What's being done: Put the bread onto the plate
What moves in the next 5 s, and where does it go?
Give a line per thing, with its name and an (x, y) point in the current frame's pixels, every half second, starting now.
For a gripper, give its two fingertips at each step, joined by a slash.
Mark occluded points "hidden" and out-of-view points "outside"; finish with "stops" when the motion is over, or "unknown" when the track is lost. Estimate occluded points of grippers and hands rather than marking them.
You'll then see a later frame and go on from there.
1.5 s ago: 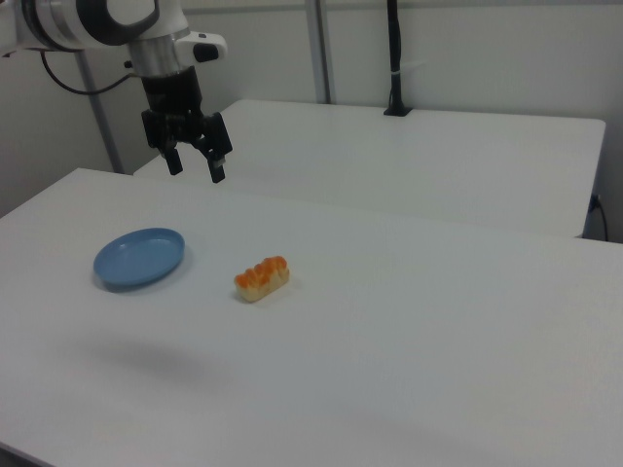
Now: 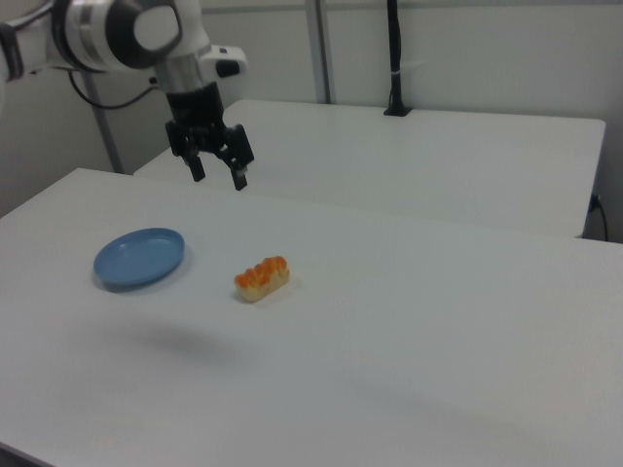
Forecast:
orange-topped bread roll: (262, 278) (262, 278) (262, 278) (262, 278) (263, 278) (235, 266) (188, 245) (141, 225) (141, 241) (141, 246) (141, 248)
gripper: (242, 187)/(204, 180) (268, 231)/(240, 217) (274, 269)/(252, 252) (271, 284)/(249, 269) (272, 289)/(258, 280) (245, 264)/(233, 259) (186, 237)/(173, 234) (150, 230)/(136, 227) (148, 250)/(134, 247) (154, 249)/(125, 244) (162, 220)/(133, 214)

